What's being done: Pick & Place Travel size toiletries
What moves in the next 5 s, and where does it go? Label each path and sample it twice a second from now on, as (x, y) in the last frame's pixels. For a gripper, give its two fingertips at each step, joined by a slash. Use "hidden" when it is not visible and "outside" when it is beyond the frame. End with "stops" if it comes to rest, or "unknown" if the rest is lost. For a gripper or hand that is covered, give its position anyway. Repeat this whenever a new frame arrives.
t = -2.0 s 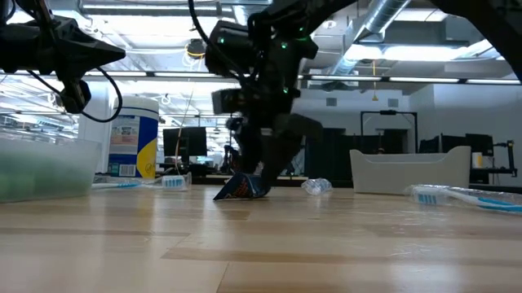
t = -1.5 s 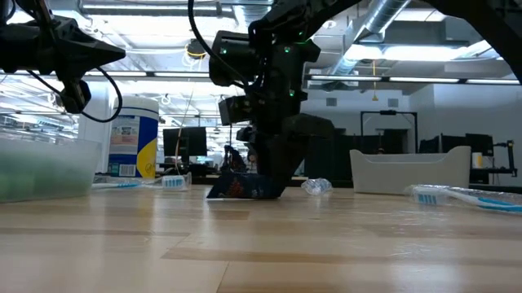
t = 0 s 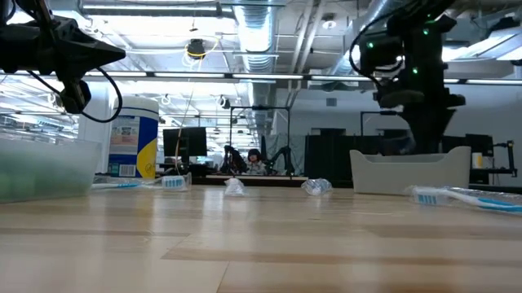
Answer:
dark blue toiletry packet: (405, 149) (412, 173) stops
wrapped blue toothbrush: (471, 199) (471, 199) (471, 199) (471, 199) (471, 199) (479, 164) (491, 104) (501, 57) hidden hidden hidden
robot's right gripper: (423, 151)/(430, 150) (436, 170)/(445, 165) (392, 121)/(410, 123) (412, 120)/(432, 127) (432, 178)/(449, 177) (439, 205)/(451, 205) (395, 139)/(399, 141) (473, 62)/(480, 65) outside outside outside

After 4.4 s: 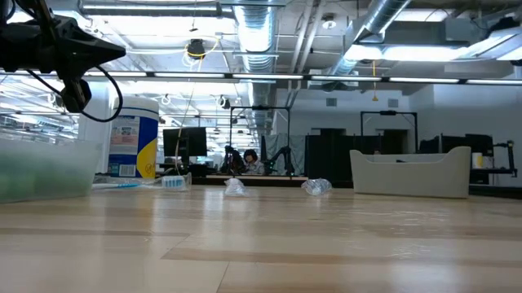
wrapped blue toothbrush: (137, 183) (137, 183) (137, 183) (137, 183) (137, 183) (137, 183) (137, 183) (137, 183) (137, 183) (140, 178) (160, 130)
robot's left gripper: (125, 54)/(125, 54) (125, 52)/(125, 52) (125, 51)/(125, 51) (124, 14)/(124, 13) outside (170, 44)/(177, 31) (178, 141)/(183, 139) (185, 167)/(189, 168) (173, 185)/(176, 187) (169, 196)/(169, 197) (202, 136)/(203, 135)

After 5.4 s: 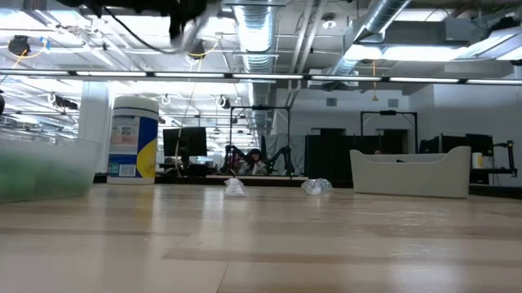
wrapped blue toothbrush: (194, 28) hidden hidden hidden hidden (378, 13) (439, 20) hidden hidden hidden hidden
robot's left gripper: (224, 15)/(224, 10) outside outside outside outside outside outside outside stops
robot's right gripper: outside outside outside outside outside outside (453, 23)/(454, 24) outside outside outside outside

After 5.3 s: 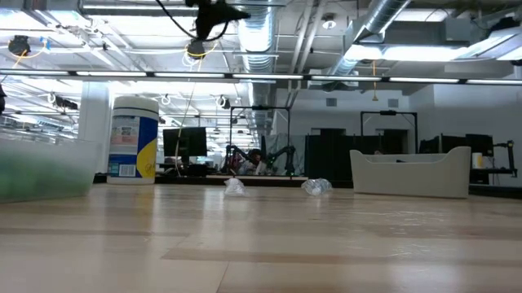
wrapped pink toothbrush: (235, 187) (235, 187) (235, 187) (234, 187) (230, 188) (225, 173) (237, 104) hidden hidden hidden hidden
robot's left gripper: (252, 13)/outside (245, 111)/(259, 102) (230, 168)/(248, 167) (230, 179)/(251, 177) (228, 193)/(247, 192) (237, 188)/(242, 188) (254, 107)/(255, 106) (257, 6)/(258, 4) outside outside outside
robot's right gripper: outside outside outside outside outside outside (412, 23)/(432, 39) outside outside outside outside

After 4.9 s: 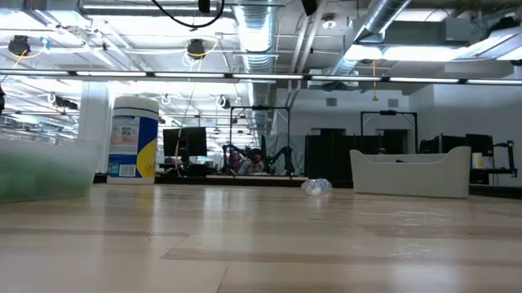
clear-wrapped pale toothbrush: (316, 186) (316, 186) (316, 186) (316, 186) (316, 186) (316, 186) (316, 186) (316, 186) (316, 187) (312, 187) (305, 175)
robot's left gripper: outside outside (267, 17)/outside (290, 74)/(302, 51) (298, 90)/(311, 69) (295, 91)/(309, 74) (253, 27)/(262, 5) outside outside stops
robot's right gripper: outside outside (474, 15)/(478, 17) outside outside outside (476, 34)/(508, 42) (320, 125)/(348, 130) (303, 170)/(331, 172) (303, 195)/(321, 196) (312, 199)/(314, 199)

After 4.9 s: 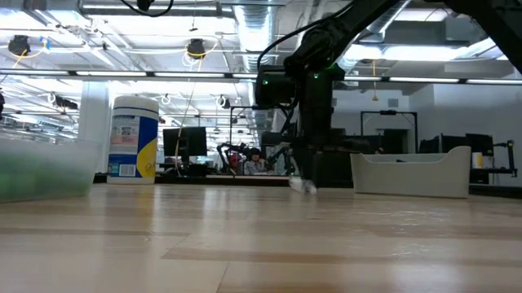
clear-wrapped pale toothbrush: (303, 185) (312, 136) (419, 85) hidden hidden hidden hidden hidden hidden hidden hidden
robot's right gripper: (312, 201)/(317, 202) (302, 155)/(304, 155) (422, 86)/(425, 86) outside outside outside outside outside outside outside outside

